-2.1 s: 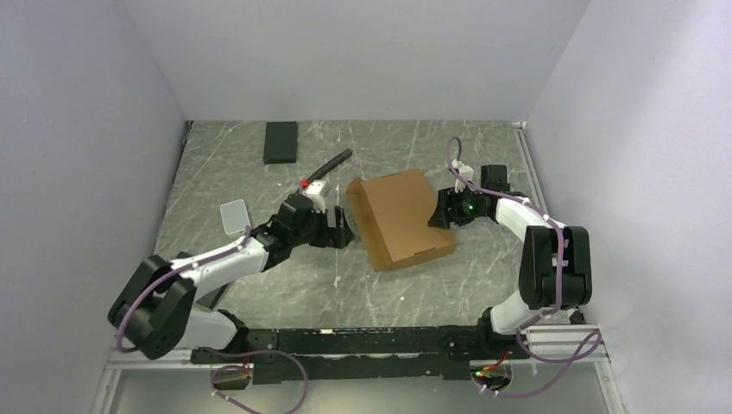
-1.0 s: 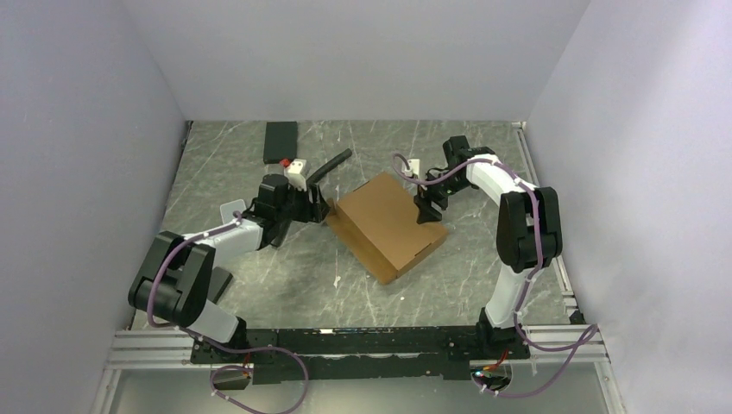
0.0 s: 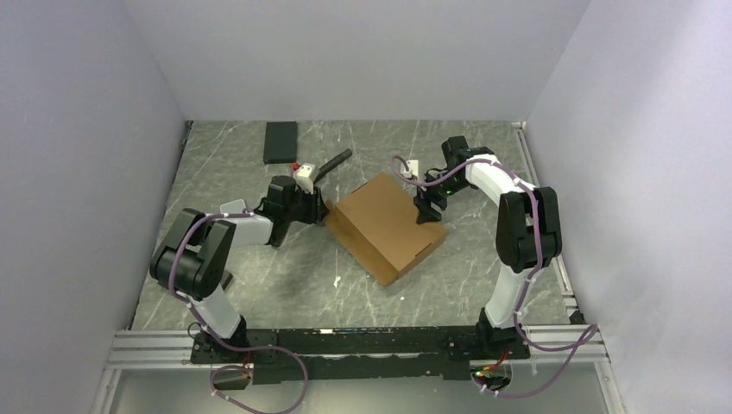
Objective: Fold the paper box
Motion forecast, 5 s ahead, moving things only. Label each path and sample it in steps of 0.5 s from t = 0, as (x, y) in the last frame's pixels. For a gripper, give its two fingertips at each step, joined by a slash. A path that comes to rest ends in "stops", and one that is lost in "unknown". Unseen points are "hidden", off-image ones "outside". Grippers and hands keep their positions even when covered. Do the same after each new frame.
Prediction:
brown cardboard box: (385, 228) (386, 229) (387, 238) (389, 247) (386, 251) stops
robot's left gripper: (321, 209)/(329, 211) (327, 212)/(327, 212) (329, 227)/(329, 227) (331, 242)/(331, 242) (330, 250)/(330, 250) (329, 253)/(329, 253) (325, 256)/(325, 256) stops
robot's right gripper: (417, 223)/(417, 205) (416, 223)/(416, 205) (413, 221)/(416, 198) (369, 247)/(369, 217) (356, 249)/(359, 221) stops

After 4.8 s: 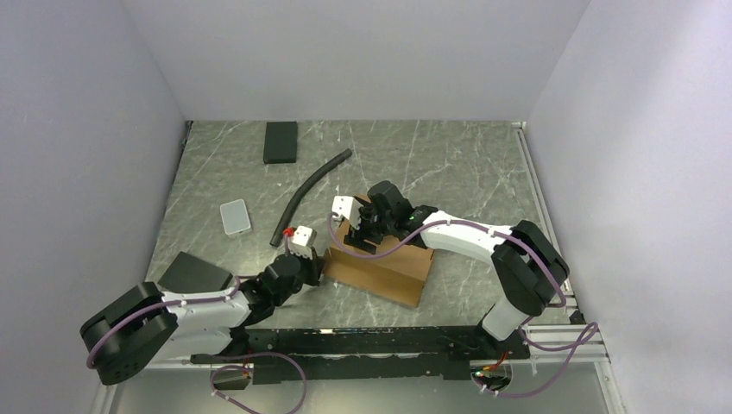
robot's left gripper: (326, 259)/(326, 259) (327, 260)/(327, 260) (326, 259)/(326, 259) (327, 259)/(327, 259) (327, 258)/(327, 258) (327, 252)/(327, 252) (332, 242)/(332, 242) (330, 237)/(333, 238) (316, 238)/(327, 239) (323, 282)/(323, 282) (341, 246)/(341, 246)
robot's right gripper: (354, 244)/(359, 220) (354, 244)/(359, 220) (354, 244)/(359, 220) (354, 244)/(359, 220) (354, 243)/(359, 220) (354, 243)/(358, 219) (355, 239)/(361, 216) (356, 237)/(363, 211) (363, 242)/(370, 213) (406, 198)/(415, 188) (404, 214)/(409, 206)

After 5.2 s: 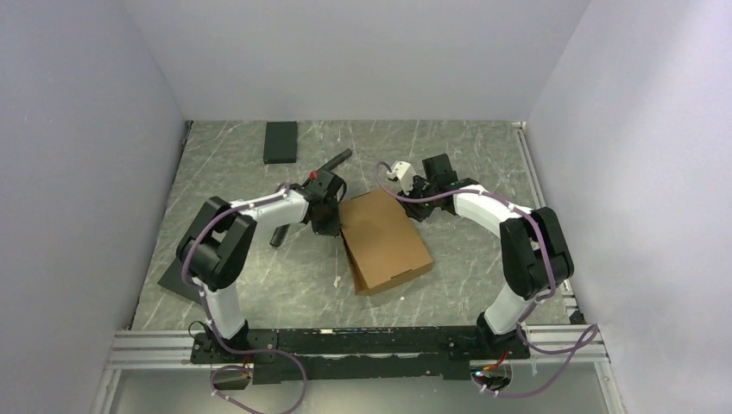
brown cardboard box: (383, 240) (377, 240) (377, 239) (379, 235) (380, 228) (378, 228) (379, 228) (378, 225) stops
robot's left gripper: (337, 234)/(337, 234) (323, 254)/(327, 254) (344, 291)/(345, 290) (369, 274)/(369, 274) (349, 260)/(354, 260) (299, 246)/(327, 238) (314, 239)/(336, 224) (334, 203)/(336, 201) (322, 229)/(341, 220) (341, 277)/(362, 266) (357, 271)/(376, 260)
robot's right gripper: (405, 215)/(411, 207) (403, 214)/(410, 206) (401, 215)/(409, 207) (397, 207)/(404, 201) (406, 203)/(418, 192) (402, 212)/(417, 194) (392, 215)/(409, 205) (391, 219)/(406, 213) stops

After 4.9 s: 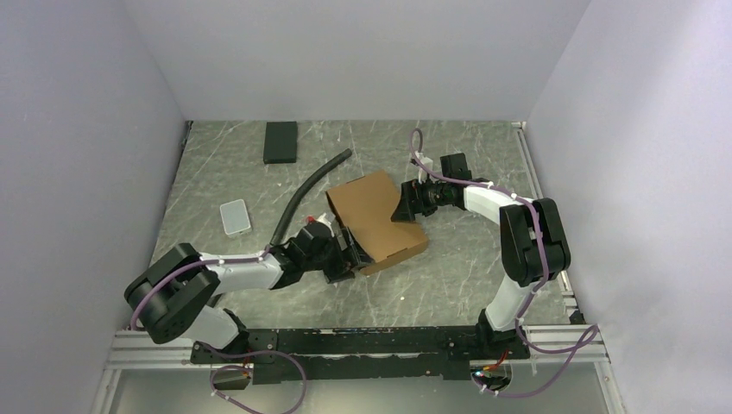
robot's left gripper: (354, 273)/(373, 262) (372, 264)/(374, 262) (360, 268)/(377, 260) (306, 225)/(327, 212) (335, 194)/(339, 192) (322, 198)/(338, 188) (331, 226)/(347, 216) (349, 214)/(354, 211) (311, 200)/(336, 196) (284, 194)/(314, 196) (314, 239)/(334, 232)
robot's right gripper: (392, 218)/(407, 212) (392, 218)/(407, 211) (390, 220)/(406, 212) (390, 221)/(406, 213) (392, 221)/(407, 213) (393, 221)/(410, 210) (395, 217)/(412, 206) (397, 219)/(414, 207) (420, 204)/(436, 182) (476, 190)/(502, 178) (425, 208)/(442, 199)

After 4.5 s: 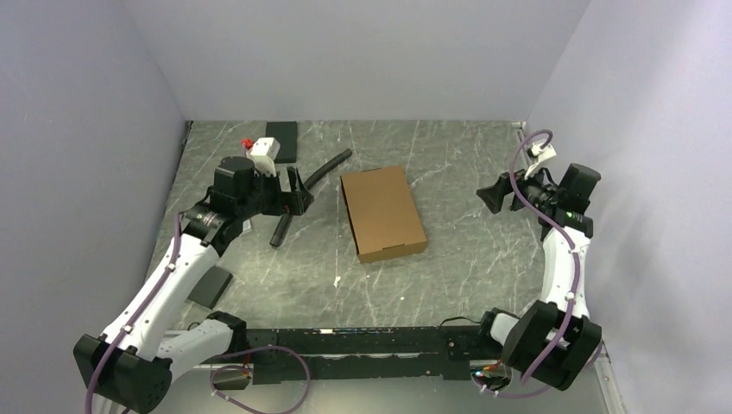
brown cardboard box: (383, 214) (385, 214) (387, 214) (389, 214) (392, 214) (392, 214) (385, 205) (375, 194) (345, 165) (368, 187) (374, 202)
robot's left gripper: (282, 196)/(312, 198) (317, 241)/(337, 233) (340, 240)/(357, 230) (347, 232)/(362, 221) (354, 235)/(369, 223) (361, 231)/(374, 218) (368, 225)/(376, 214) (355, 209)/(368, 201) (337, 151)/(357, 157) (370, 181)/(382, 196) (370, 196)/(386, 223)
robot's right gripper: (477, 190)/(503, 179) (421, 211)/(438, 203) (408, 214)/(421, 215) (423, 212)/(427, 215) (426, 213)/(428, 215) (427, 212)/(429, 215) (426, 212)/(430, 216) (449, 196)/(463, 200) (461, 189)/(478, 188) stops

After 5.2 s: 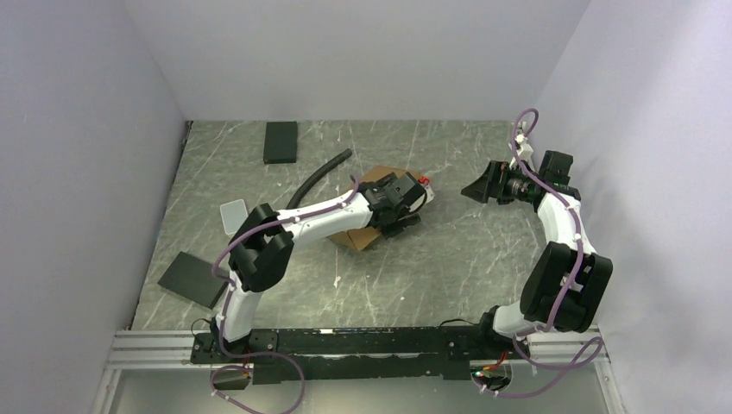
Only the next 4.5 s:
brown cardboard box: (374, 208) (374, 209) (370, 210) (365, 213) (358, 219) (349, 223) (350, 226) (351, 224) (358, 213) (368, 204)
robot's left gripper: (371, 199)/(386, 227) (371, 201)/(388, 228) (372, 202)/(389, 229) (365, 204)/(383, 230) (374, 211)/(388, 239) (398, 226)/(408, 257) (350, 198)/(376, 217) (297, 223)/(323, 220) (338, 228)/(357, 223) (279, 168)/(304, 161)
robot's right gripper: (463, 191)/(481, 190) (434, 201)/(444, 200) (412, 206)/(414, 207) (404, 205)/(405, 206) (397, 208)/(399, 210) (395, 208)/(397, 210) (401, 206)/(403, 207) (389, 236)/(389, 236) (398, 181)/(398, 181) (469, 161)/(496, 152)

